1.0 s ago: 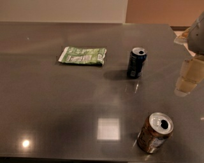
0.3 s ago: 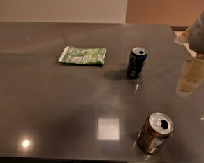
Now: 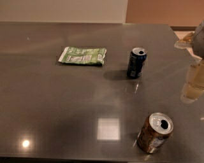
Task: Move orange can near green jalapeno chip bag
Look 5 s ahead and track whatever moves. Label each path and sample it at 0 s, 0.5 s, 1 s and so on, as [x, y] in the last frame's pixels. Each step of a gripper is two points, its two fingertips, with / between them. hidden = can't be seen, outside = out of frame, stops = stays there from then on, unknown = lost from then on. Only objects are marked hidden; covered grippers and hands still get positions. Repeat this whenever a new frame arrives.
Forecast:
orange soda can: [155, 133] [155, 133] [155, 133] [155, 133] [155, 133] [155, 133] [155, 133] [155, 132] [154, 131] [150, 124] [134, 114]
robot gripper: [175, 46]/[186, 101] [191, 60]/[203, 126] [198, 79]/[203, 153] [189, 85]/[202, 162] [178, 85]/[196, 162] [165, 90]/[187, 162] [155, 94]/[178, 162] [148, 100]/[167, 158] [144, 112]/[155, 145] [140, 106]/[149, 136] [123, 95]/[130, 127]

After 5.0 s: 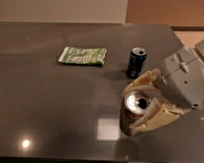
orange soda can: [134, 114] [131, 108] [117, 91] [102, 78] [94, 72] [85, 66] [81, 64] [80, 63] [78, 62] stops
robot gripper: [123, 95]/[130, 127] [121, 90]/[128, 121] [108, 73]/[113, 100] [95, 61]/[97, 84] [87, 57]/[88, 77] [79, 52]/[79, 70] [75, 51]/[75, 66] [74, 51]/[74, 65] [72, 51]/[72, 64] [71, 50]/[73, 67] [70, 49]/[73, 70]

